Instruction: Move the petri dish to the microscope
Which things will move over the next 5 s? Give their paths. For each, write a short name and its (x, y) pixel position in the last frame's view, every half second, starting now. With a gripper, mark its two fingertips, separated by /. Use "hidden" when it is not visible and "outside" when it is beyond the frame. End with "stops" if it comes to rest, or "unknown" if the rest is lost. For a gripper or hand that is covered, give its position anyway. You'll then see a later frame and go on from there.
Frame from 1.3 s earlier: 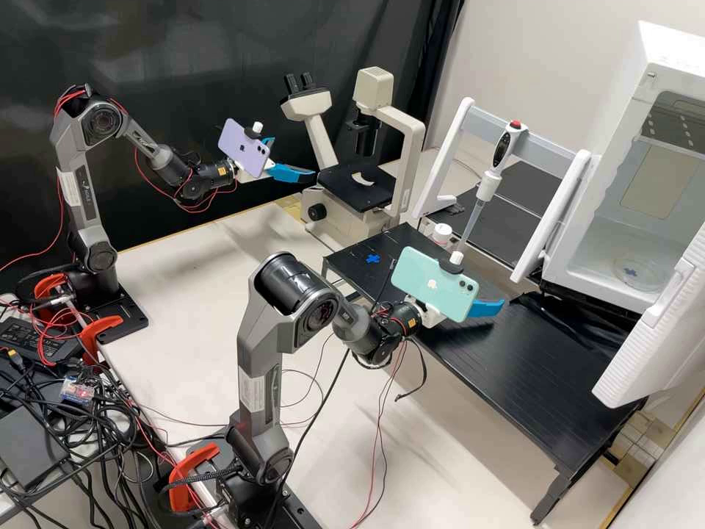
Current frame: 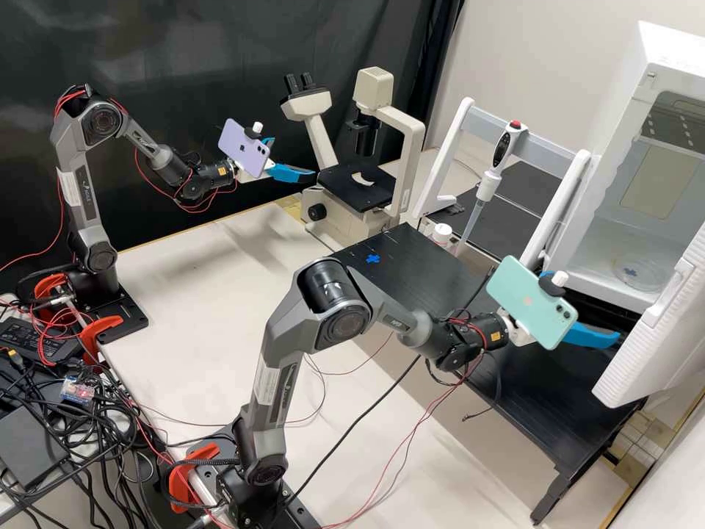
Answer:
clear petri dish: (639, 272) (639, 272) (639, 272) (639, 272) (639, 272) (639, 272) (639, 272) (640, 272) (641, 272) (624, 272) (596, 266)
robot's right gripper: (612, 337)/(557, 280) (665, 312)/(606, 256) (663, 304)/(605, 254) (651, 290)/(613, 259) (646, 293)/(609, 262) (650, 300)/(611, 270) (649, 295)/(608, 268) (650, 296)/(610, 268) (660, 298)/(618, 270) (657, 311)/(615, 278) (611, 287)/(567, 252)

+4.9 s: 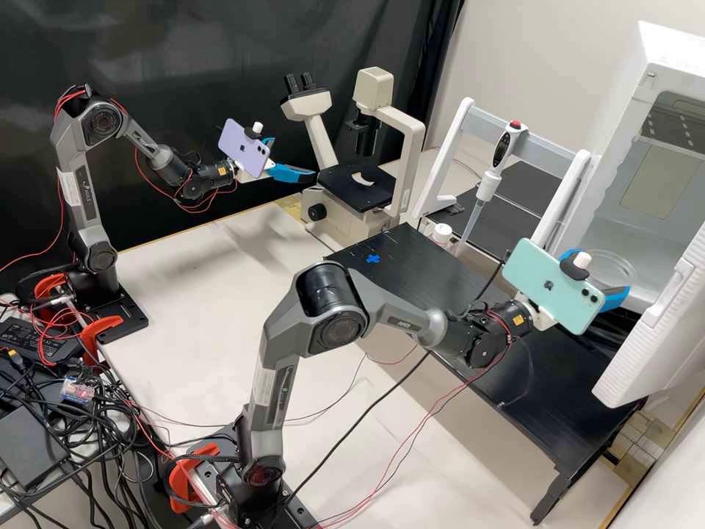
clear petri dish: (607, 272) (484, 217) (395, 180) (366, 173) (352, 172) (351, 174) hidden hidden hidden hidden hidden
robot's right gripper: (626, 292)/(583, 258) (500, 229)/(454, 209) (416, 186)/(369, 174) (388, 185)/(343, 178) (377, 174)/(333, 170) (376, 178)/(335, 175) (376, 185)/(337, 181) (376, 180)/(339, 177) (383, 183)/(347, 178) (393, 188)/(336, 180) (397, 192)/(340, 185)

